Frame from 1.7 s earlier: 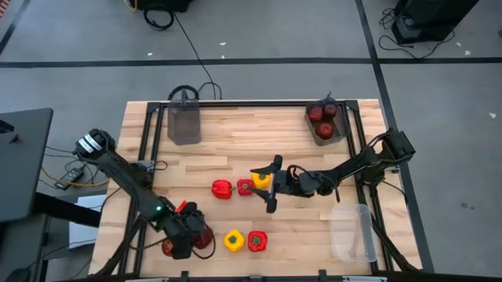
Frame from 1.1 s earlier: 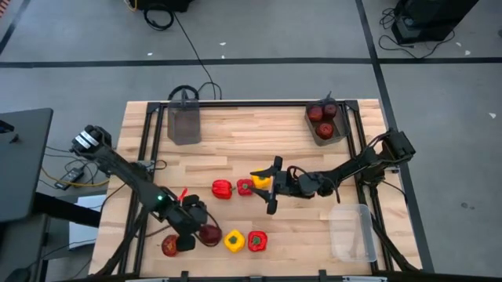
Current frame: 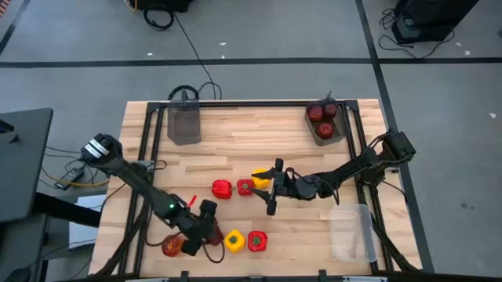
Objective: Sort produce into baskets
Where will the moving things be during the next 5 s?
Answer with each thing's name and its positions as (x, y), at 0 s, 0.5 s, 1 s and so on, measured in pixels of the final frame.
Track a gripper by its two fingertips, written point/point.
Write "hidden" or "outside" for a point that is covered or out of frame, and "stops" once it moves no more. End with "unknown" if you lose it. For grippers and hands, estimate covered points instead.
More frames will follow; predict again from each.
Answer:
dark red apple: (213, 233) (212, 223) (222, 198) (248, 152) (266, 149) (272, 150) (277, 150) (277, 150) (277, 149) (278, 148) (282, 145)
robot's left gripper: (218, 224)/(210, 243) (215, 224)/(209, 238) (222, 188)/(219, 204) (247, 143)/(248, 157) (263, 141)/(264, 154) (271, 140)/(272, 157) (272, 140)/(268, 156) (250, 129)/(249, 145) (231, 127)/(233, 144) (228, 130)/(230, 147) (227, 131)/(229, 148)
robot's right gripper: (248, 189)/(251, 175) (248, 189)/(251, 175) (256, 178)/(262, 165) (282, 165)/(290, 154) (293, 166)/(301, 158) (300, 169)/(309, 161) (290, 155)/(298, 144) (281, 151)/(285, 136) (273, 157)/(268, 138) (272, 159)/(266, 141) (276, 156)/(272, 140)

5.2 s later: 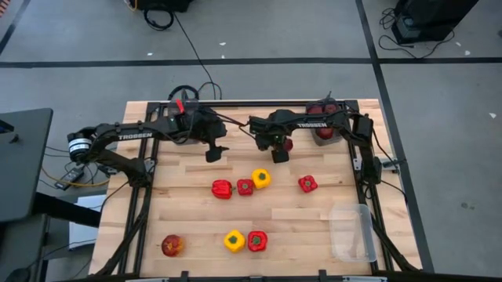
dark red apple: (284, 145) (287, 145) (291, 141) (296, 134) (301, 126) (318, 125) (332, 129) (334, 131) stops
robot's left gripper: (227, 132)/(229, 148) (227, 131)/(229, 148) (228, 130)/(229, 147) (225, 118)/(229, 134) stops
robot's right gripper: (277, 154)/(274, 140) (283, 156)/(281, 139) (285, 154)/(285, 140) (278, 148)/(278, 138) (291, 133)/(296, 124) (317, 110)/(328, 105) (330, 118)/(342, 117) (333, 129)/(347, 127) (326, 123)/(344, 122) (332, 128)/(335, 128) (330, 133)/(331, 133)

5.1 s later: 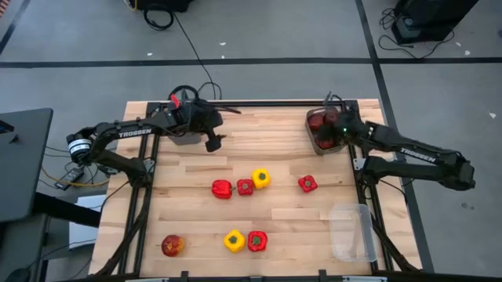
red and yellow apple: (173, 245) (173, 245) (173, 245) (173, 245) (173, 245) (173, 245) (173, 245) (173, 245) (171, 245) (176, 228) (189, 197)
robot's left gripper: (221, 120)/(226, 135) (220, 131)/(224, 146) (218, 150)/(220, 164) (208, 155)/(210, 170) (183, 197)/(182, 211) (169, 227)/(170, 240) (165, 237)/(165, 250) (169, 235)/(170, 243) (169, 234)/(169, 234) (175, 218)/(175, 218) (186, 191)/(186, 191)
robot's right gripper: (326, 128)/(328, 128) (289, 149)/(291, 147) (270, 167)/(271, 163) (254, 165)/(255, 160) (239, 168)/(240, 163) (235, 164)/(237, 159) stops

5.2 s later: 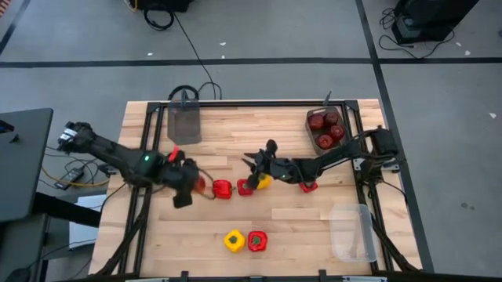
red and yellow apple: (195, 184) (230, 154) (261, 139) (296, 127) (319, 121) (319, 121) (320, 125) stops
robot's left gripper: (193, 180)/(193, 180) (227, 148)/(227, 148) (257, 139)/(257, 139) (293, 124)/(293, 124) (310, 116)/(310, 116) (312, 120)/(312, 120) (313, 120)/(313, 123) (307, 117)/(306, 123) (288, 124)/(288, 130) (274, 140)/(272, 147) (264, 156)/(263, 164)
robot's right gripper: (241, 158)/(244, 154) (273, 141)/(276, 136) (299, 142)/(304, 137) (327, 129)/(333, 126) (332, 126)/(339, 123) (332, 126)/(338, 124) (331, 129)/(338, 127) (326, 130)/(333, 127) (320, 131)/(327, 128) (310, 135)/(316, 131) (306, 142)/(311, 137)

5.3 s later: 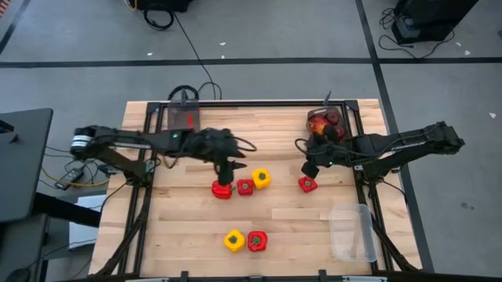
red bell pepper: (307, 184) hidden hidden hidden hidden hidden (342, 200) (351, 215) (346, 222) hidden hidden
robot's left gripper: (245, 156)/(246, 164) (230, 164)/(231, 172) (227, 167)/(228, 174) (227, 167)/(228, 174) (228, 166)/(229, 174) (230, 164)/(231, 172) (231, 165)/(232, 173) (234, 168)/(235, 176) stops
robot's right gripper: (301, 151)/(304, 144) (309, 170)/(313, 161) (311, 185)/(314, 177) (308, 187)/(310, 180) (308, 182)/(308, 182) (314, 185)/(314, 185) (346, 202)/(346, 202) (354, 216)/(355, 216) (346, 222)/(346, 222) (343, 220)/(345, 219) (347, 220)/(352, 218)

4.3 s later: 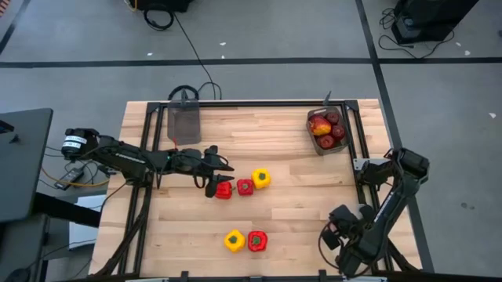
red bell pepper: (245, 187) (245, 187) (245, 187) (245, 187) (245, 187) (245, 187) (245, 188) (272, 204) (312, 227) (340, 244) (339, 248)
robot's left gripper: (235, 170)/(235, 178) (234, 171)/(234, 178) (234, 170)/(234, 178) (234, 171)/(234, 178) (232, 164)/(233, 172) (228, 166)/(229, 174) (229, 161)/(231, 169) (231, 160)/(232, 168) (232, 159)/(233, 167) stops
robot's right gripper: (342, 221)/(343, 220) (348, 220)/(351, 219) (330, 216)/(336, 213) (283, 192)/(287, 186) (240, 186)/(242, 179) (242, 186)/(245, 180) (243, 188)/(243, 187) (258, 193)/(258, 193) (320, 228)/(320, 228) (345, 241)/(345, 240) (340, 247)/(341, 246)

